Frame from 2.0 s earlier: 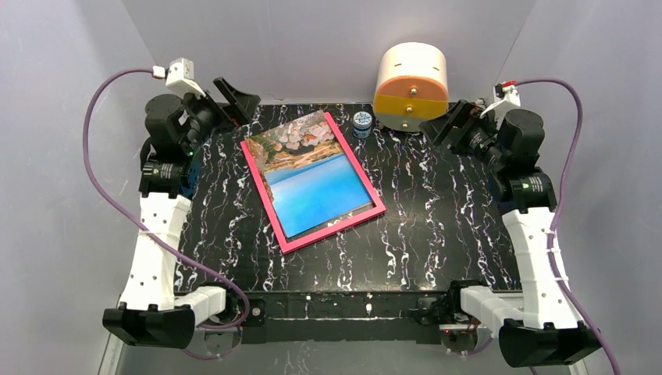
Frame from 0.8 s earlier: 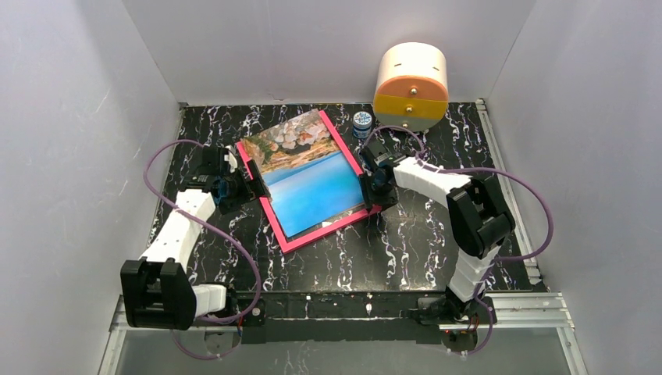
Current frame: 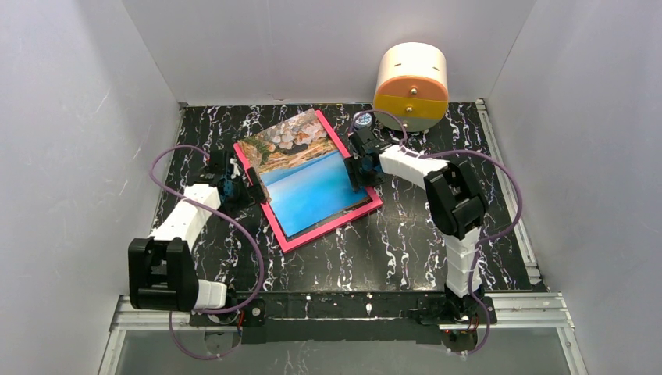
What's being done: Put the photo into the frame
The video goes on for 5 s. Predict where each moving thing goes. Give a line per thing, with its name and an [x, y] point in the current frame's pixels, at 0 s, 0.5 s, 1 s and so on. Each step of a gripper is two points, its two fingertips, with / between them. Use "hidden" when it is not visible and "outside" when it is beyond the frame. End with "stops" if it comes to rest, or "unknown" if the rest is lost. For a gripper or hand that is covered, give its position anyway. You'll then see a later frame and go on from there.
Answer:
pink picture frame: [305, 176] [300, 175] [274, 187] [268, 181] [263, 175] [263, 176] [261, 172] [261, 171] [261, 174] [255, 175] [255, 183]
seaside photo: [302, 171] [298, 171] [276, 182] [273, 182] [270, 181] [269, 182] [268, 182] [269, 183] [269, 185] [269, 188] [271, 194]
robot's left gripper: [237, 215]/[265, 202] [232, 212]/[260, 199] [215, 203]/[243, 186] [222, 206]/[250, 190] [263, 187]/[286, 179] [304, 204]/[320, 207] [308, 204]/[319, 217] [309, 210]/[312, 215] [310, 208]/[312, 212] [308, 207]/[310, 211] [291, 166]/[308, 182]
robot's right gripper: [357, 190]/[372, 186] [355, 187]/[361, 185] [329, 195]/[335, 193] [327, 195]/[333, 194] [320, 181]/[326, 180] [320, 183]/[327, 182] [317, 184]/[323, 183] [318, 183]/[325, 183] [313, 181]/[328, 185] [308, 175]/[312, 178] [296, 150]/[299, 152]

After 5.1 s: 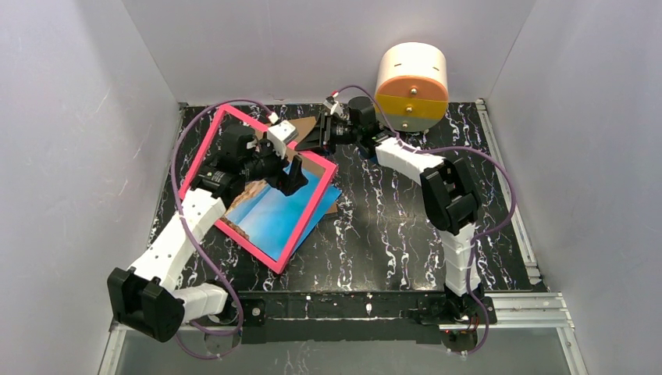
pink picture frame: [255, 184] [261, 179] [253, 173] [236, 166] [237, 152] [275, 133] [296, 118] [314, 108] [353, 121] [397, 176] [408, 200]
robot's left gripper: [290, 164]/[308, 180] [261, 141]/[290, 141] [250, 150]/[275, 129] [266, 128]/[270, 123] [268, 120]/[273, 115] [304, 103]/[308, 99] [320, 85]/[322, 80] [324, 81]/[325, 77] [320, 106]/[328, 93] [311, 121]/[327, 111] [298, 135]/[320, 127]
robot's right gripper: [296, 148]/[298, 150] [297, 141]/[299, 144] [292, 150]/[294, 153] [288, 160]/[290, 162] [292, 148]/[299, 151] [292, 142]/[299, 144] [304, 134]/[304, 137] [307, 132]/[307, 134] [335, 145]/[336, 146] [359, 181]/[363, 183] [366, 220]/[371, 222]

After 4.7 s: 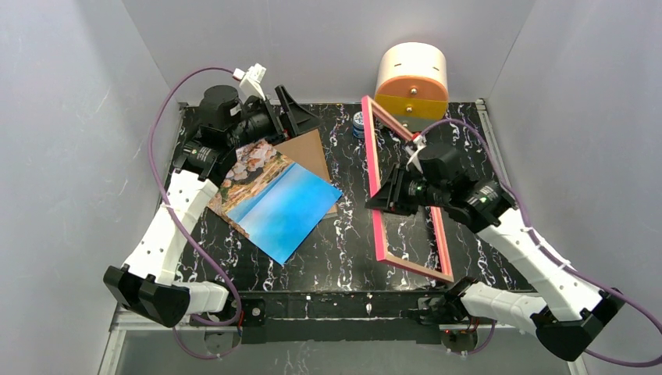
pink picture frame: [405, 194] [411, 205] [406, 212] stops
seaside photo: [272, 197] [272, 197] [272, 197] [272, 197] [272, 197] [272, 197] [266, 201] [257, 207] [247, 212] [242, 211] [241, 211]
robot's left gripper: [304, 128]/[323, 120] [290, 149]/[315, 140] [272, 182]/[299, 173] [261, 195]/[286, 186] [255, 208]/[274, 198] [255, 199]/[273, 190] [256, 195]/[275, 186] [259, 191]/[278, 183] [269, 182]/[286, 173] [290, 173]/[298, 168] [289, 179]/[295, 176]
robot's right gripper: [368, 205]/[372, 206] [360, 224]/[365, 225] [349, 237]/[358, 238] [331, 213]/[347, 216] [327, 191]/[342, 193] [325, 184]/[338, 185] [327, 204]/[337, 205] [321, 214]/[328, 215] [306, 228]/[316, 229] [330, 210]/[341, 213] [328, 214]/[340, 218]

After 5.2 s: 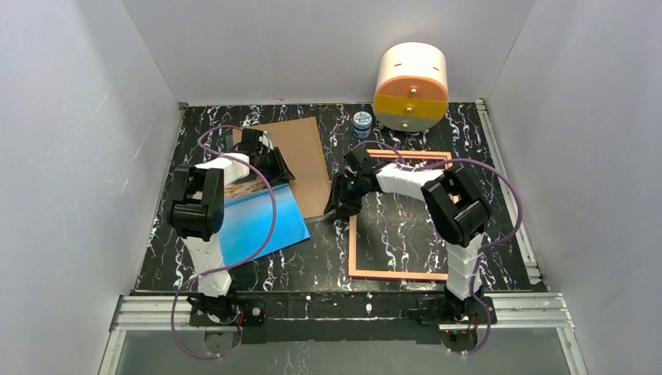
clear plastic sheet: [284, 173] [284, 173] [284, 173] [285, 171] [288, 164] [310, 151] [338, 140] [371, 127] [422, 137] [431, 153] [414, 172]
robot's left gripper: [289, 181]/[293, 178] [288, 181]/[293, 179] [289, 181]/[293, 179] [289, 181]/[293, 179] [278, 159]/[290, 153] [259, 166]/[277, 157] [266, 178]/[283, 169] [298, 193]/[315, 187] [330, 205]/[349, 201] [346, 205]/[357, 204] [340, 202]/[345, 202]
robot's right gripper: [325, 212]/[337, 217] [322, 208]/[329, 212] [314, 193]/[320, 198] [309, 186]/[310, 186] [310, 163]/[310, 163] [339, 140]/[339, 140] [370, 127]/[370, 127] [395, 91]/[395, 91] [438, 134]/[438, 134] [445, 168]/[445, 168] [429, 178]/[429, 178]

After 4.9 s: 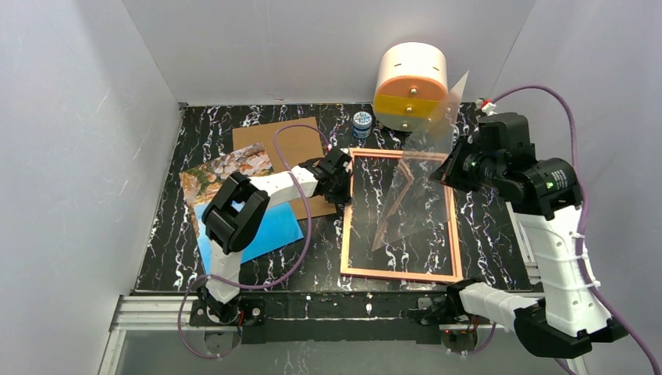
pink picture frame: [400, 213] [367, 207] [360, 207] [354, 207] stops
seaside photo: [240, 206] [223, 196] [216, 193] [210, 190] stops
brown backing board: [282, 171] [270, 167] [265, 166] stops
clear plastic sheet: [419, 171] [381, 177] [370, 184] [360, 190] [361, 196] [365, 198] [372, 197] [374, 195] [373, 195] [367, 195] [362, 191]
robot's left gripper: [343, 202]/[348, 202] [307, 199]/[311, 198] [292, 194]/[304, 190] [281, 186]/[292, 180] [287, 195]/[298, 189] [289, 198]/[301, 191] [291, 197]/[302, 191] [291, 197]/[302, 190] [291, 197]/[303, 190] [295, 195]/[305, 190] [297, 196]/[302, 193]
robot's right gripper: [432, 176]/[432, 176] [400, 181]/[400, 181] [380, 181]/[380, 181] [372, 189]/[372, 189] [374, 203]/[379, 206] [371, 201]/[387, 212] [383, 183]/[396, 196] [393, 177]/[398, 184] [393, 180]/[396, 183] [395, 181]/[395, 181] [381, 184]/[381, 184]

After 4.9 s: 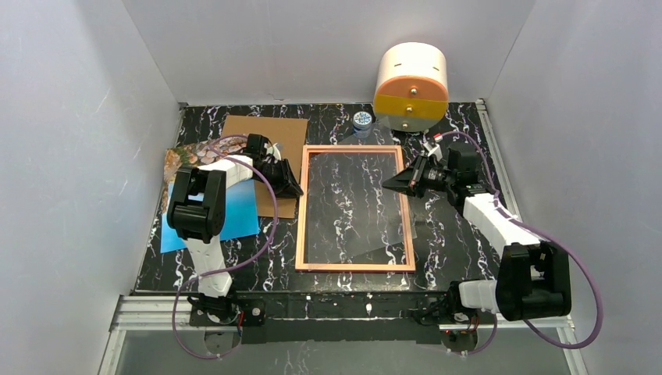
robot's right gripper: [383, 183]/[383, 183] [377, 182]/[377, 182] [375, 182]/[375, 182] [376, 183]/[376, 183] [377, 186]/[377, 186] [379, 188]/[379, 188] [379, 190]/[379, 190] [381, 193]/[381, 193] [384, 194]/[384, 194] [384, 197]/[384, 197] [381, 190]/[381, 190]

